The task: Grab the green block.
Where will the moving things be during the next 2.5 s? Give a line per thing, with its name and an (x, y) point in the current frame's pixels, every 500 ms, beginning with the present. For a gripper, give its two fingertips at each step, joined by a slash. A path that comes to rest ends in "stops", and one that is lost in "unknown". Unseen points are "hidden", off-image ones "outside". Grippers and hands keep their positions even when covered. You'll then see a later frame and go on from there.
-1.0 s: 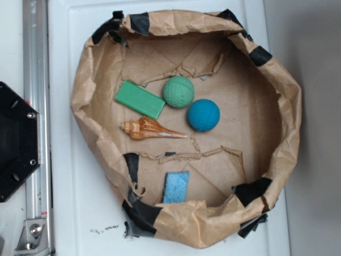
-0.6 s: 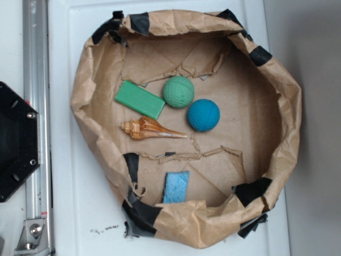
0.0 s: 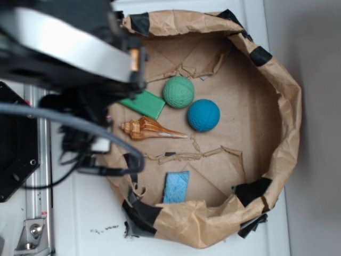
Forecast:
orange spiral seashell: (149, 129) (149, 129) (147, 131) (149, 132) (167, 125) (170, 125)
black robot gripper: (99, 80)/(88, 117) (164, 80)/(153, 113) (161, 80)/(149, 113) (146, 85)/(133, 117) (149, 85)/(137, 115) (150, 85)/(141, 111)

